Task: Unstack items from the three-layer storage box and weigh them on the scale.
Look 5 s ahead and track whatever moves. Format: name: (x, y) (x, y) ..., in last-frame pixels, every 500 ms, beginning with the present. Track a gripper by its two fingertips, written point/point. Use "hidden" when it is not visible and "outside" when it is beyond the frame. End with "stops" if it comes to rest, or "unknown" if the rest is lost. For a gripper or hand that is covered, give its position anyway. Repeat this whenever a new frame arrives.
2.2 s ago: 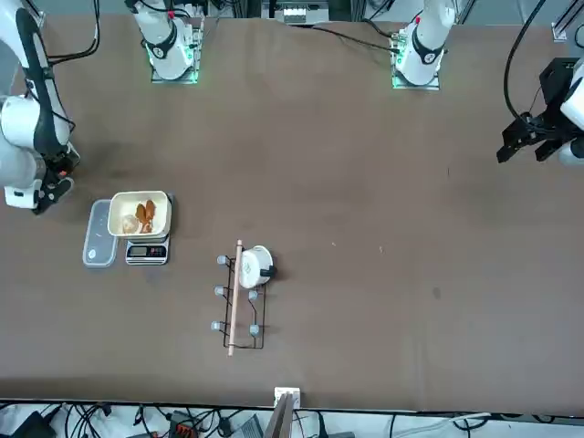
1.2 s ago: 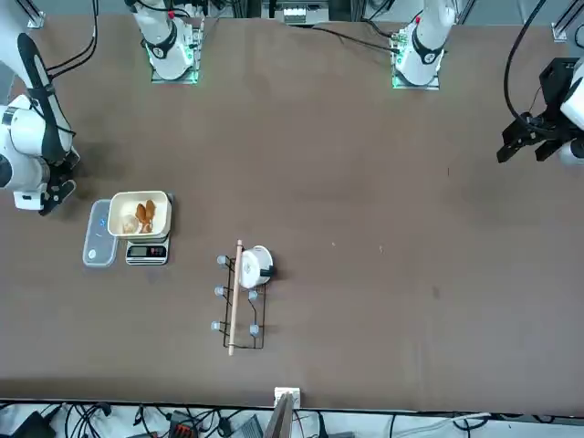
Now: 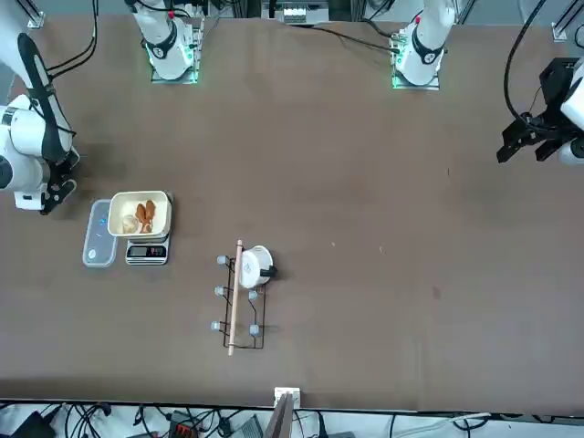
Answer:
dark drawer with red handle: (49, 153) (49, 153) (49, 153) (49, 153) (51, 155) (56, 162) (62, 170) stops
left gripper: (61, 173)/(66, 171) (61, 173)/(66, 171) (61, 173)/(66, 171) (61, 173)/(66, 171) (63, 176)/(68, 173) (69, 183)/(73, 180) (74, 190)/(79, 187) (73, 191)/(79, 187) (67, 191)/(77, 183) (63, 184)/(75, 175) (59, 177)/(73, 166)

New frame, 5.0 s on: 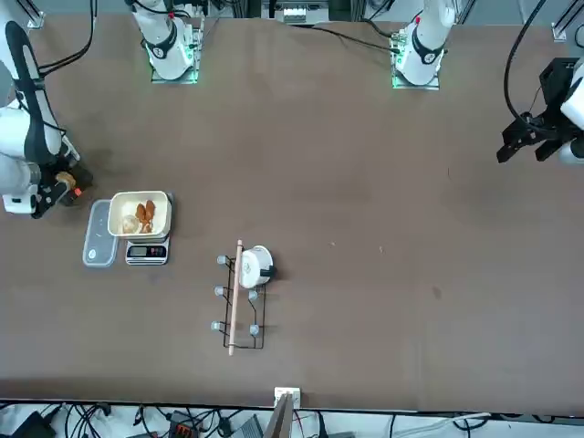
golden fried chicken piece: (66, 180) (66, 180) (66, 180) (66, 180) (65, 180) (67, 183) (74, 190) (100, 200) (122, 209) (128, 211) (129, 209)
left gripper: (59, 177)/(73, 166) (60, 179)/(74, 169) (62, 184)/(75, 175) (64, 184)/(74, 176) (64, 184)/(73, 177) (65, 186)/(73, 180) (73, 193)/(81, 185) (102, 202)/(109, 195) (121, 208)/(124, 201) (103, 203)/(107, 196) (73, 195)/(81, 187)

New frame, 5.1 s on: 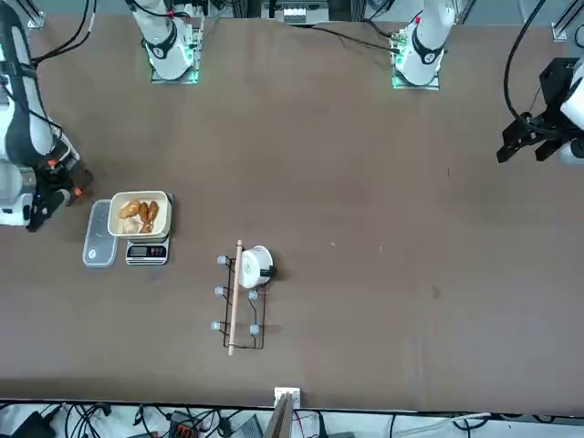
dark drawer with red handle: (65, 173) (65, 173) (60, 167) (55, 161) (51, 155) stops
left gripper: (66, 193)/(75, 184) (76, 191)/(80, 187) (72, 185)/(76, 183) (67, 179)/(71, 176) (62, 173)/(66, 170) (61, 172)/(65, 169) (62, 172)/(66, 169) (78, 185)/(82, 182) (91, 201)/(93, 196) (91, 202)/(91, 197) (79, 196)/(80, 191)

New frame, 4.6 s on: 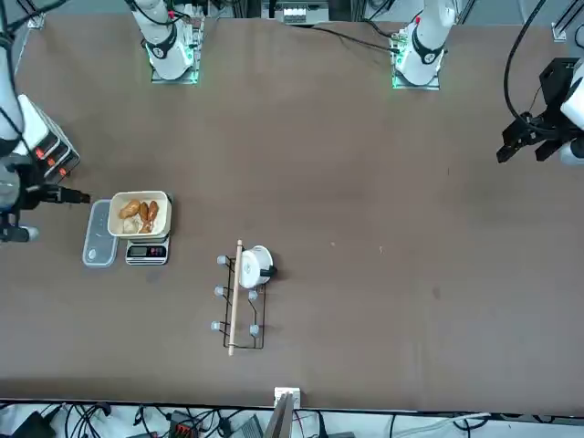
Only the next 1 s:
left gripper: (89, 201)/(90, 196) (76, 194)/(76, 190) (76, 187)/(77, 183)

